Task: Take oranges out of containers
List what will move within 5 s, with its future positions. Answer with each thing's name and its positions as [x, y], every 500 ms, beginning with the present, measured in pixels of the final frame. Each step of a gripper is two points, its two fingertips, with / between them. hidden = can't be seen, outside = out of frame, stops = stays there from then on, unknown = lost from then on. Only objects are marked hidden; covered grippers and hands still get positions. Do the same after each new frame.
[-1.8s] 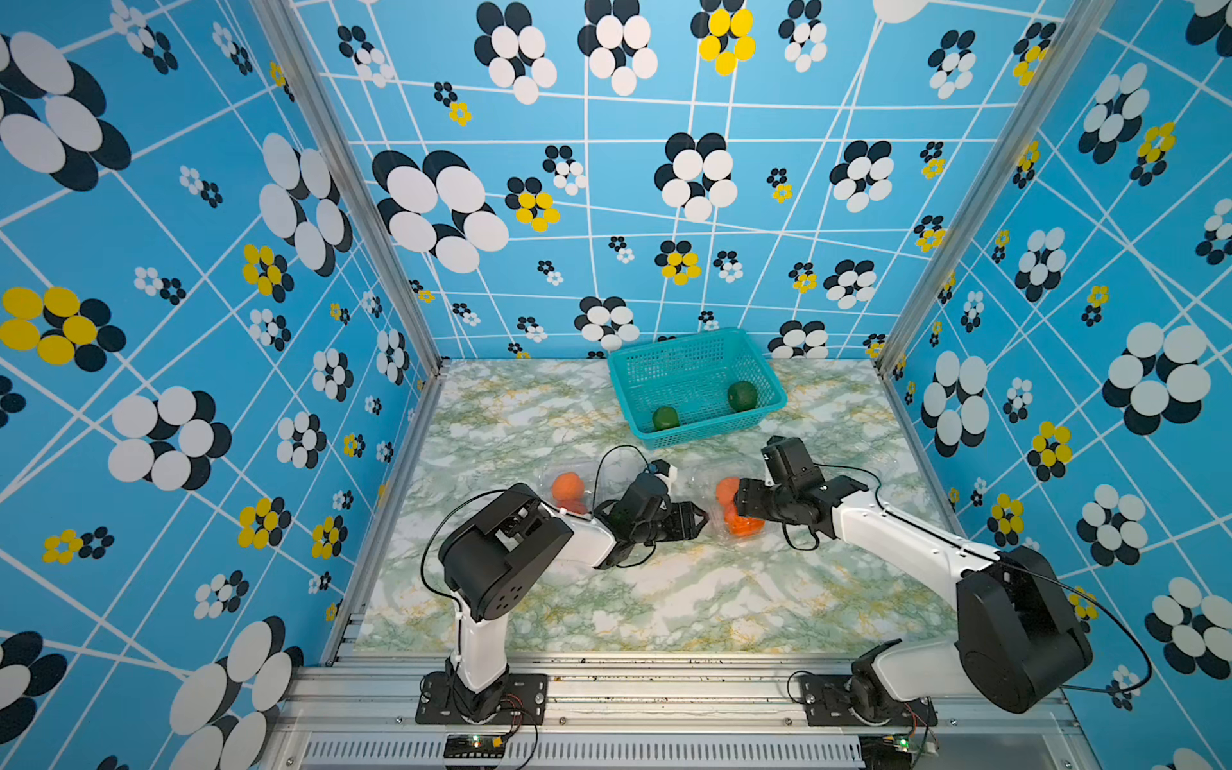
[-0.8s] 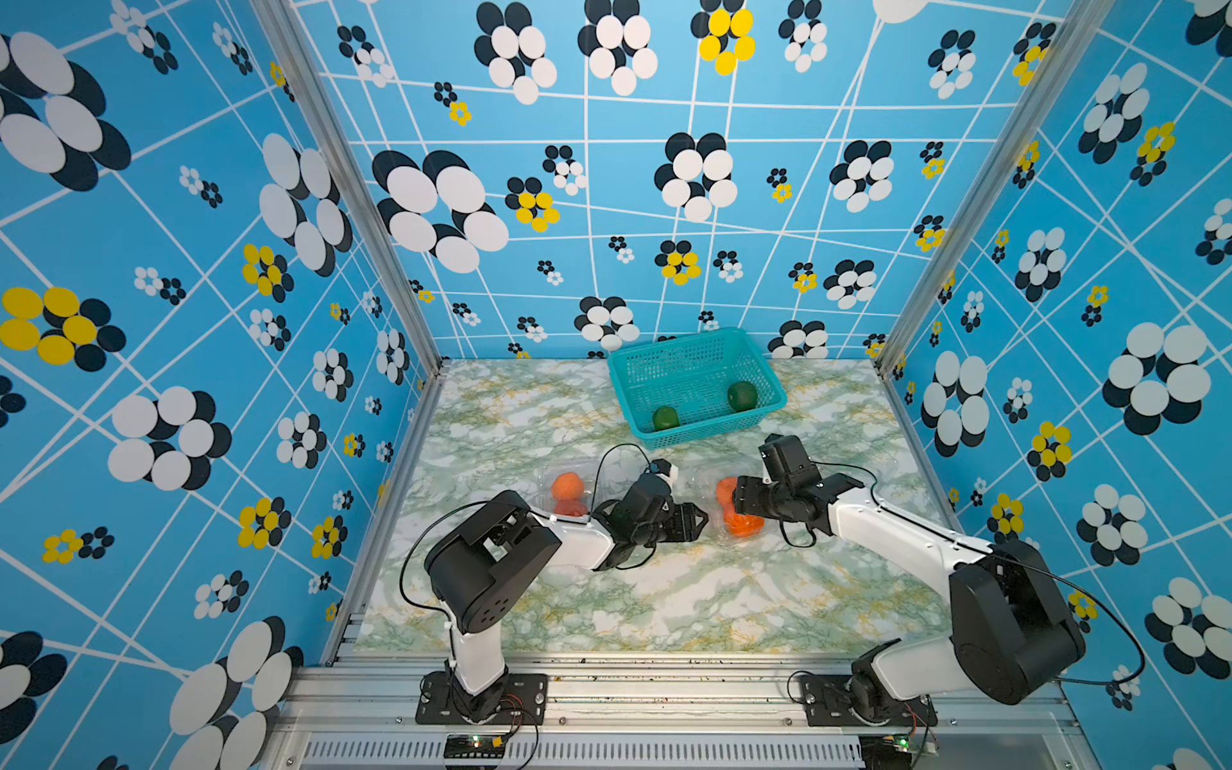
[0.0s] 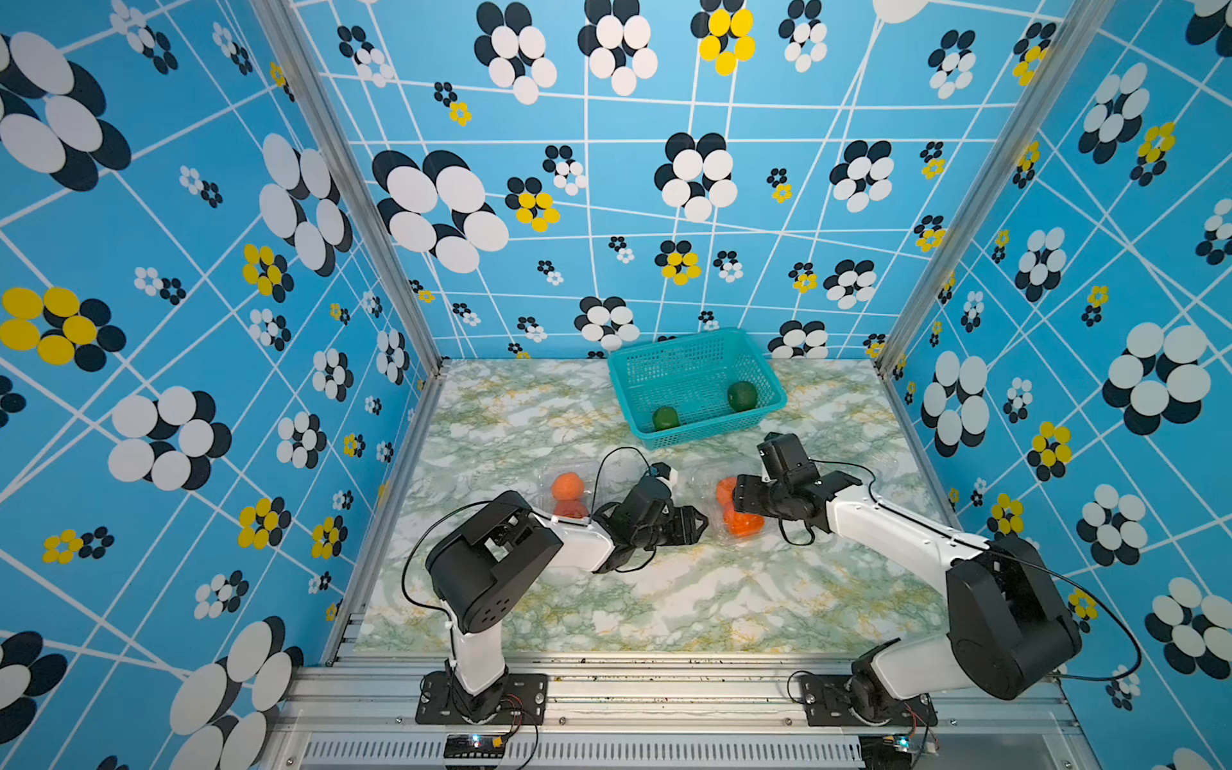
clear plastic clamshell container: [737, 508] [737, 508] [737, 508] [737, 508] [737, 508] [737, 508] [737, 508] [737, 508] [726, 507] [710, 506] [710, 506]
orange: [743, 520] [743, 520] [743, 520] [743, 520] [743, 520] [743, 520] [742, 520] [740, 520] [728, 518] [710, 516] [710, 516]

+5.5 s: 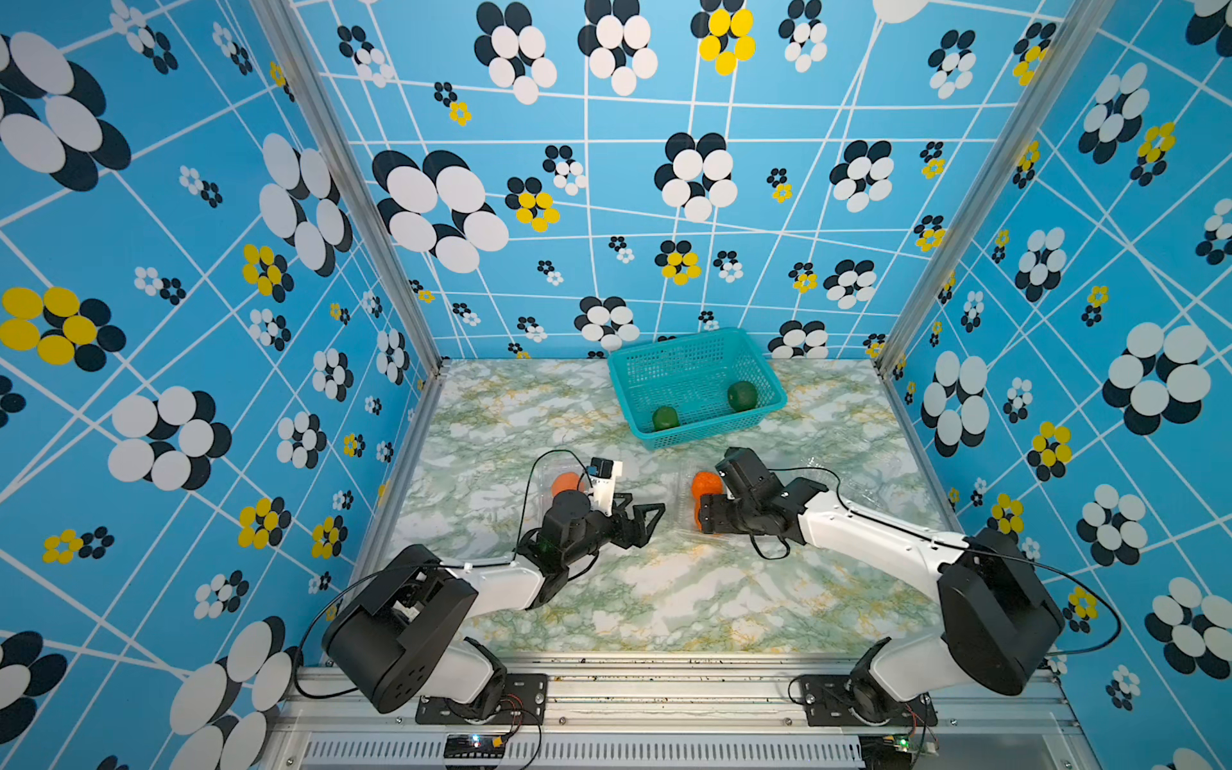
orange: [706, 487] [701, 485] [699, 481] [699, 481] [691, 477] stops
robot's left gripper: [689, 502]/[690, 502] [686, 501]/[687, 502] [688, 498]/[689, 498] [675, 494]/[677, 494] [660, 486]/[688, 487] [631, 502]/[665, 510] stops
robot's right gripper: [688, 495]/[721, 496] [689, 495]/[717, 494] [707, 492]/[707, 492] [738, 487]/[752, 489] [753, 490]/[789, 493] [737, 492]/[772, 495] [711, 508]/[748, 509] [699, 516]/[736, 516] [699, 509]/[726, 510] [699, 496]/[728, 497] [677, 497]/[711, 494]

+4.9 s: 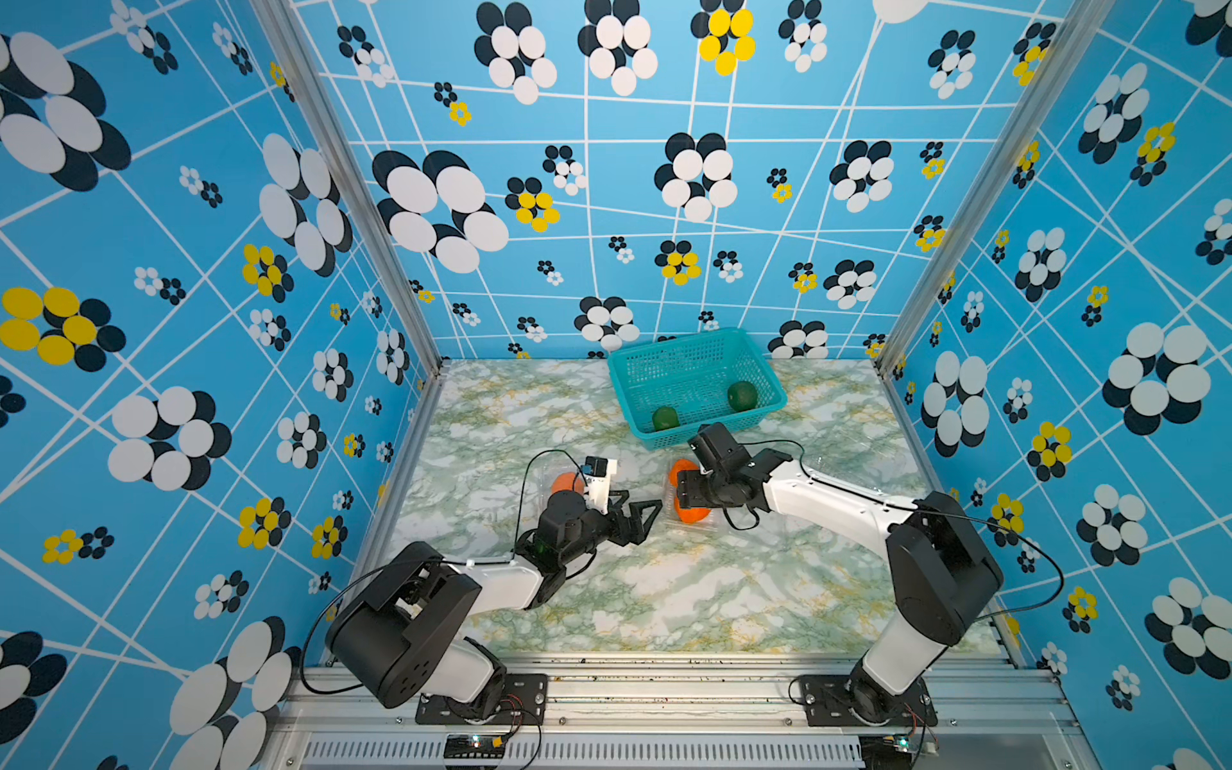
orange: [691, 506] [692, 504] [698, 495] [708, 442] [704, 378] [692, 379] stops
orange: [683, 474] [683, 474] [683, 474] [683, 474] [683, 474] [683, 474] [683, 474] [684, 475] [687, 475] [692, 465] [696, 423]
robot's right gripper: [678, 493]/[711, 492] [682, 504]/[713, 501] [690, 498]/[713, 497] [703, 446]/[725, 447] [704, 353]/[728, 358] [692, 372]/[726, 372] [693, 459]/[724, 462] [675, 473]/[703, 479] [677, 471]/[697, 476] [687, 458]/[704, 462] [693, 412]/[710, 417]

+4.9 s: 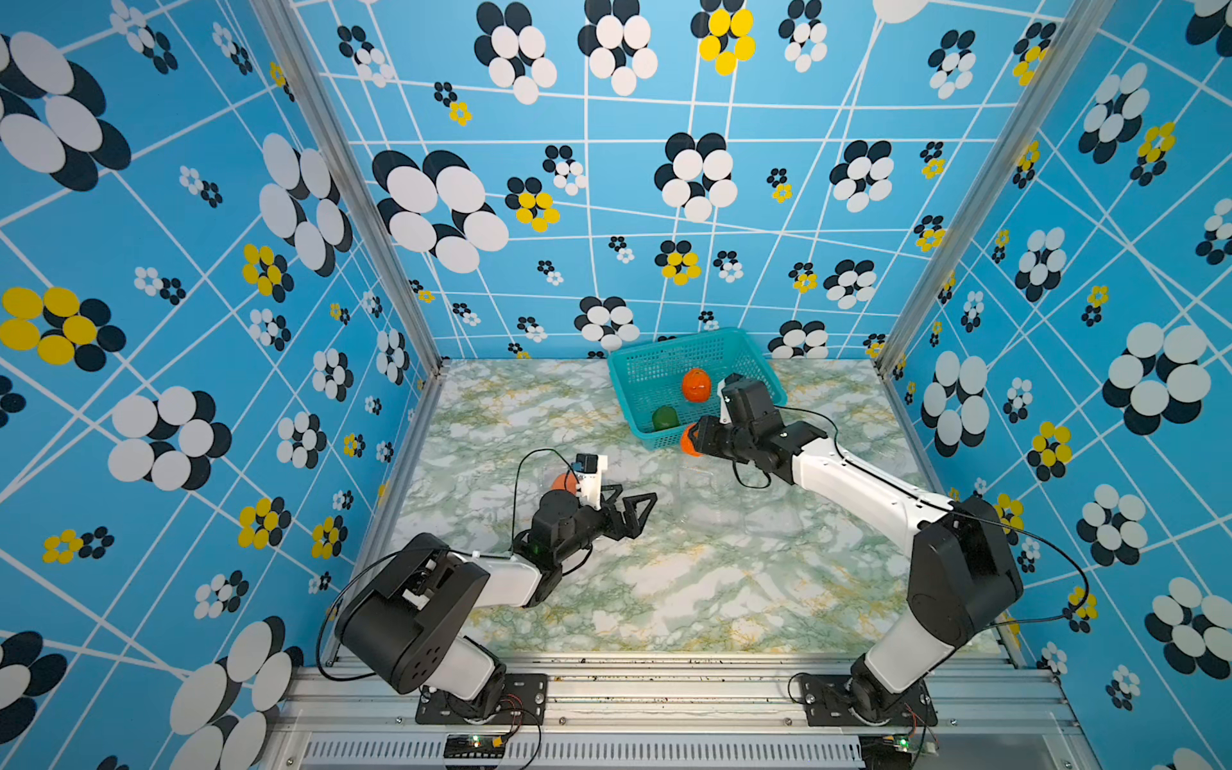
clear plastic clamshell container: [708, 495] [708, 495] [708, 495] [712, 494] [759, 492] [886, 489] stops
orange: [695, 441] [697, 371] [677, 400] stops
clear plastic clamshell container: [568, 504] [568, 504] [568, 504] [568, 504] [568, 504] [568, 504] [569, 504] [575, 504] [604, 510] [643, 520] [641, 520]
orange: [568, 487] [568, 487] [568, 487] [568, 487] [568, 487] hidden hidden hidden [603, 493] [641, 501] [641, 501]
orange: hidden hidden hidden hidden hidden [572, 518] [572, 518] [576, 520] [603, 526] [643, 535] [641, 533]
robot's left gripper: [623, 489]/[655, 498] [621, 489]/[654, 497] [621, 488]/[653, 496] [621, 488]/[653, 496] [608, 494]/[644, 496] [578, 467]/[624, 468] [535, 489]/[583, 484] [540, 501]/[588, 498] [576, 502]/[623, 503] [615, 500]/[663, 507] [572, 511]/[619, 516]
robot's right gripper: [690, 432]/[708, 436] [694, 359]/[711, 365] [698, 385]/[727, 392] [694, 453]/[717, 457] [717, 487]/[725, 487] [749, 491]/[774, 492] [752, 491]/[780, 493] [748, 513]/[774, 516] [748, 512]/[775, 515] [744, 515]/[769, 518] [677, 537]/[710, 532]

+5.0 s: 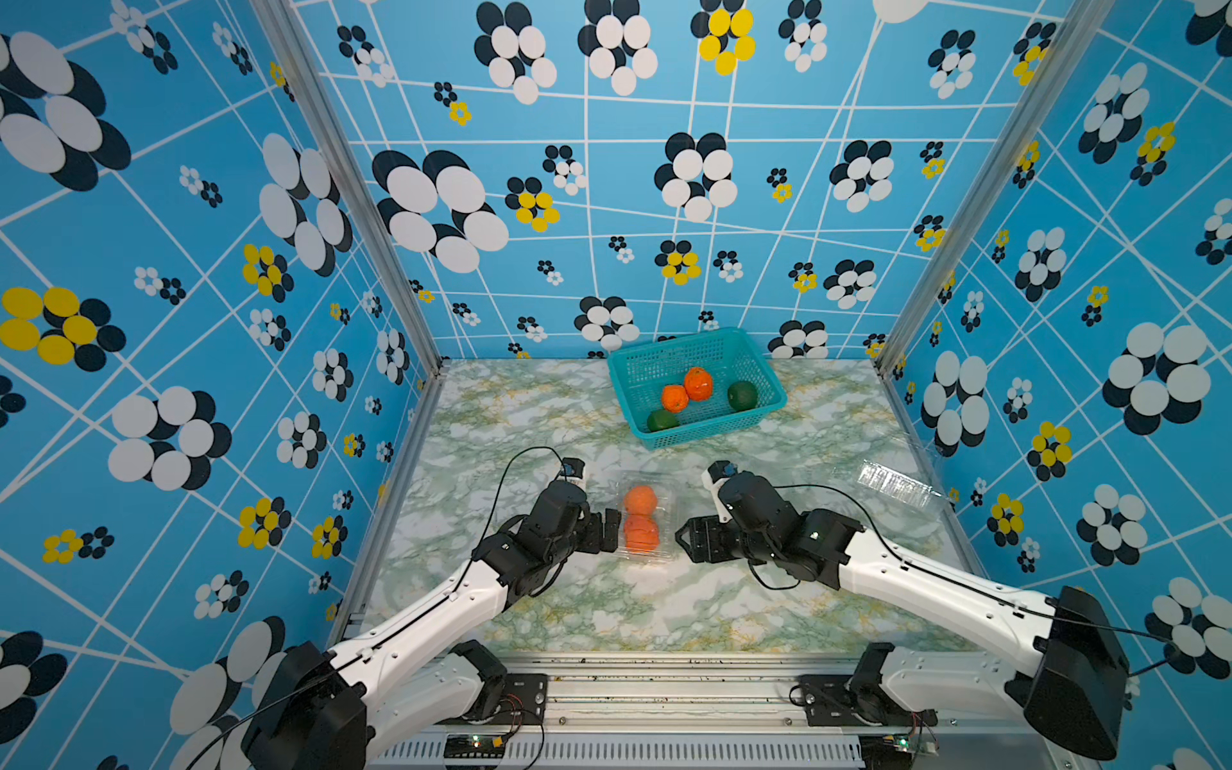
clear plastic clamshell container: [641, 520] [641, 520] [653, 518] [666, 516] stops
orange: [641, 533] [641, 533] [658, 531] [676, 528] stops
robot's left gripper: [572, 511]/[619, 516] [556, 517]/[601, 517] [562, 522]/[607, 524] [598, 530]/[642, 541] [592, 520]/[636, 527] [592, 514]/[635, 517] [601, 515]/[642, 515] [603, 511]/[644, 511] [606, 508]/[643, 507] [614, 511]/[641, 511] [619, 510]/[646, 510]
robot's right gripper: [677, 537]/[710, 532] [656, 539]/[694, 535] [658, 522]/[695, 522] [668, 498]/[706, 500] [681, 492]/[719, 492] [680, 501]/[718, 499] [674, 501]/[711, 500] stops

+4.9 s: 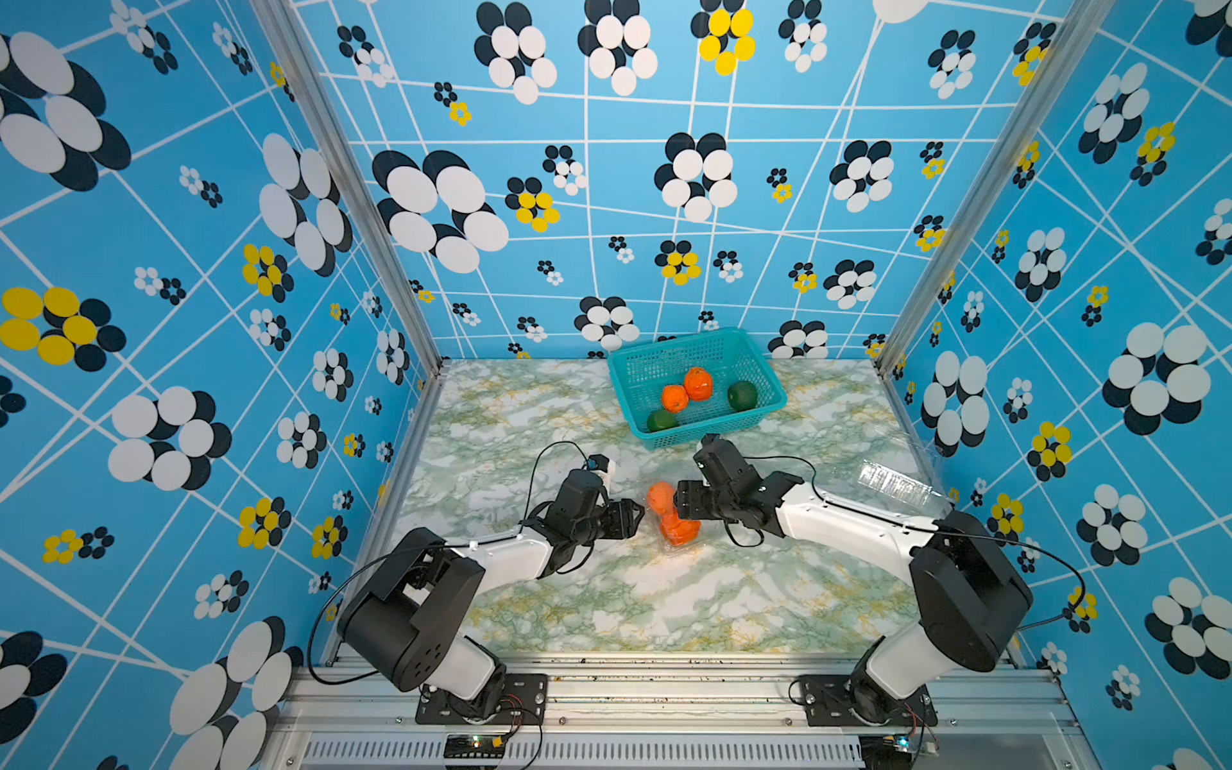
robot's left gripper: [619, 512]/[644, 511] [622, 510]/[648, 510] [631, 513]/[654, 512] [648, 508]/[649, 508] [648, 511]/[649, 511] [640, 514]/[641, 514] stops
robot's right gripper: [675, 499]/[707, 499] [675, 500]/[708, 500] [677, 498]/[709, 498] [684, 500]/[717, 499] [689, 487]/[722, 486] [653, 500]/[685, 499] [644, 495]/[676, 490] [642, 500]/[672, 494] [638, 497]/[661, 492] [638, 503]/[663, 498] [636, 500]/[651, 497]

